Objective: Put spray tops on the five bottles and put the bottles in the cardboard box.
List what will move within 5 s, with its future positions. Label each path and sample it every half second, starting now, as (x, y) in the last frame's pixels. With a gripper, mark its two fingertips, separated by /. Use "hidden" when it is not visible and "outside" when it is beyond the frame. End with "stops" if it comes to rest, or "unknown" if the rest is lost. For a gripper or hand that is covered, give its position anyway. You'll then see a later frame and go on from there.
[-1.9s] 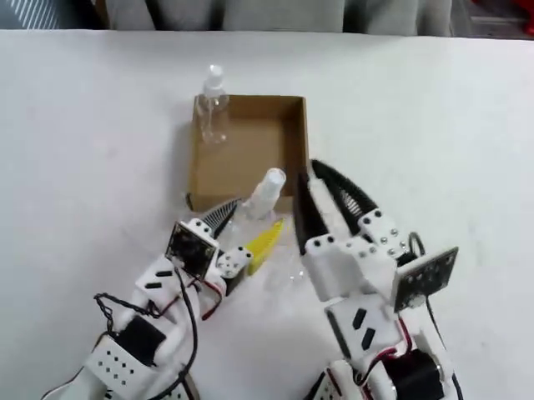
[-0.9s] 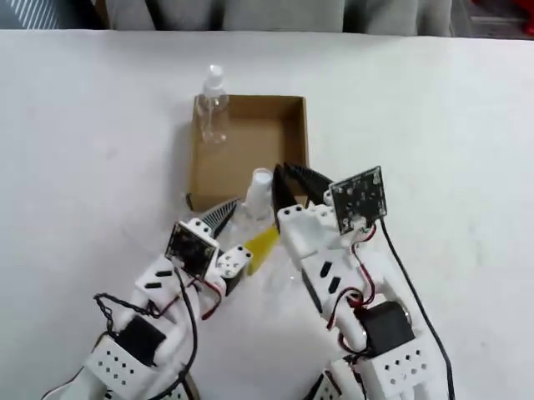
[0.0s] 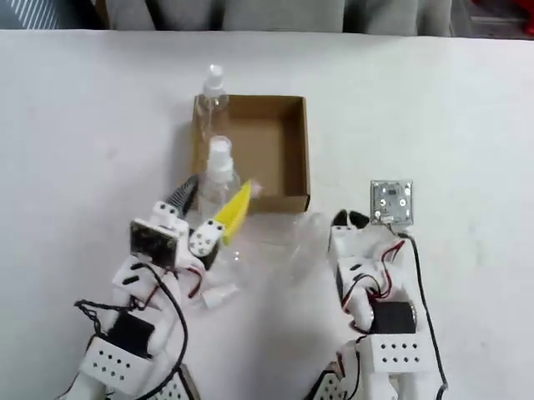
clear bottle with white spray top: (219, 182) (184, 157) (179, 122) (196, 112) (205, 128) (208, 133) (212, 136) (216, 139) (215, 141) (214, 142) (213, 145)
left gripper: (198, 175)/(250, 180) (161, 141)/(219, 145) (156, 112)/(217, 113) (184, 100)/(228, 105) (192, 112)/(233, 116) (193, 120)/(235, 123) (199, 126)/(240, 128) (203, 130)/(243, 132) (202, 132)/(242, 135) (201, 134)/(241, 137) (199, 136)/(241, 141)

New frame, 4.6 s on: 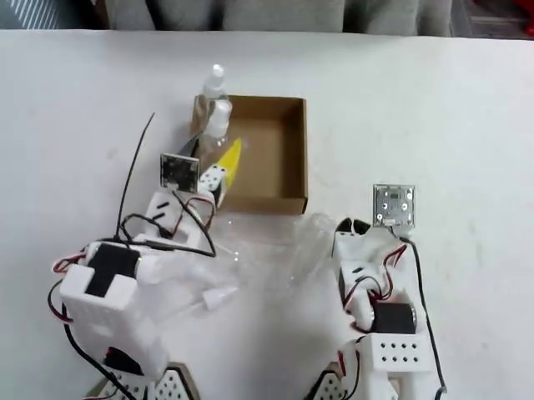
left gripper: (200, 134)/(240, 138) (199, 137)/(241, 143) (197, 142)/(249, 151) (191, 138)/(240, 148) (175, 145)/(228, 154) (158, 152)/(217, 160) (143, 165)/(200, 174) (128, 189)/(175, 199) (113, 212)/(150, 225) (148, 237)/(170, 265) (184, 261)/(191, 306)
right gripper: (348, 217)/(355, 219) (348, 217)/(355, 219) (348, 217)/(355, 219) (348, 217)/(355, 219) (348, 217)/(355, 219) (348, 217)/(355, 219) (348, 221)/(355, 222) (348, 231)/(355, 229) (348, 240)/(355, 237) (352, 248)/(359, 244) (356, 255)/(363, 251)

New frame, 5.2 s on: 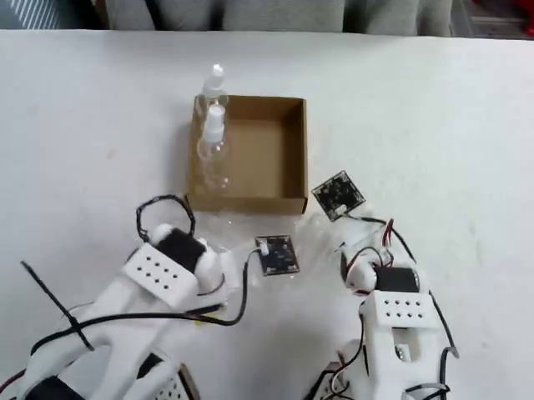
left gripper: (199, 271)/(199, 322) (204, 271)/(219, 317) (205, 273)/(220, 316) (205, 276)/(216, 322) (206, 279)/(215, 323) (208, 281)/(216, 322) (213, 288)/(222, 319) (212, 297)/(219, 321) (171, 283)/(184, 304) (130, 262)/(152, 275) (117, 254)/(140, 262)
right gripper: (357, 258)/(365, 254) (357, 258)/(365, 254) (356, 260)/(364, 256) (356, 260)/(364, 256) (356, 260)/(364, 256) (356, 260)/(364, 256) (356, 260)/(364, 256) (358, 258)/(365, 254) (370, 248)/(377, 243) (357, 244)/(363, 232) (332, 264)/(327, 241)

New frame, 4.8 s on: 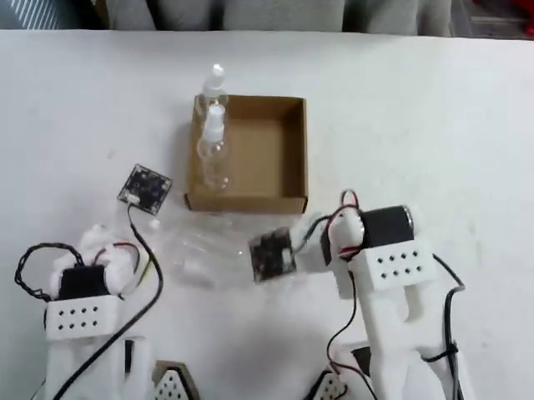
clear plastic bottle: (310, 248) (310, 248) (310, 248) (310, 248) (310, 249) (310, 249) (319, 249) (355, 250) (452, 266) (494, 297) hidden
right gripper: (340, 260)/(340, 238) (317, 272)/(303, 246) (323, 271)/(294, 245) (324, 269)/(290, 244) (324, 267)/(290, 245) (323, 265)/(291, 244) (327, 264)/(306, 234) (351, 261)/(353, 230) (429, 264)/(469, 255) (473, 296)/(512, 293) (473, 303)/(510, 292)

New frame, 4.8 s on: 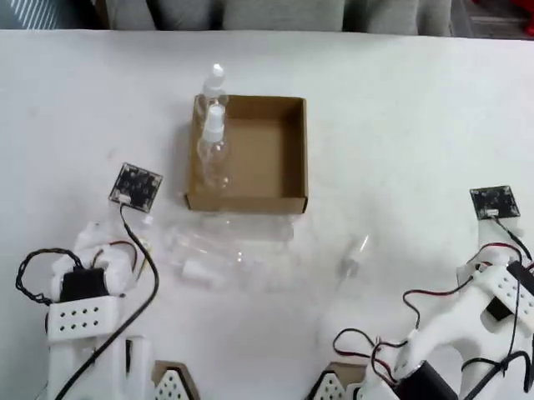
right gripper: (471, 302)/(510, 295) (476, 305)/(511, 288) (480, 308)/(509, 284) (475, 308)/(499, 279) (471, 292)/(494, 266) (476, 288)/(499, 261) (484, 271)/(515, 247) (443, 234)/(478, 219) (401, 198)/(440, 191) (364, 169)/(406, 166) (334, 151)/(375, 145)

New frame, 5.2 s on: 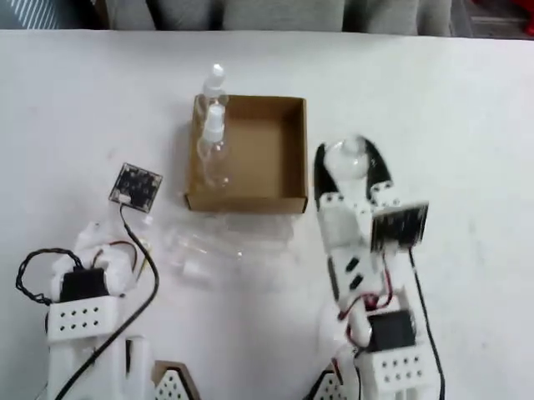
white spray top with tube: hidden hidden (94, 105) (194, 73) (242, 95) (255, 118) (259, 119) (261, 137) (262, 160) (264, 179) (266, 197)
clear plastic bottle: (347, 162) (308, 195) (265, 234) (259, 243) (258, 246) (258, 247) (258, 247) (260, 247) stops
left gripper: (116, 252)/(139, 260) (106, 218)/(133, 222) (80, 97)/(120, 92) (179, 65)/(223, 64) (228, 82)/(269, 87) (245, 108)/(280, 114) (249, 108)/(283, 115) (251, 131)/(282, 136) (253, 158)/(282, 162) (255, 175)/(283, 181) (256, 191)/(285, 199)
right gripper: (322, 143)/(363, 137) (281, 181)/(323, 173) (239, 224)/(279, 214) (232, 234)/(270, 218) (230, 238)/(268, 222) (230, 238)/(267, 222) (230, 238)/(267, 222) (233, 238)/(270, 221) (235, 238)/(272, 220) stops

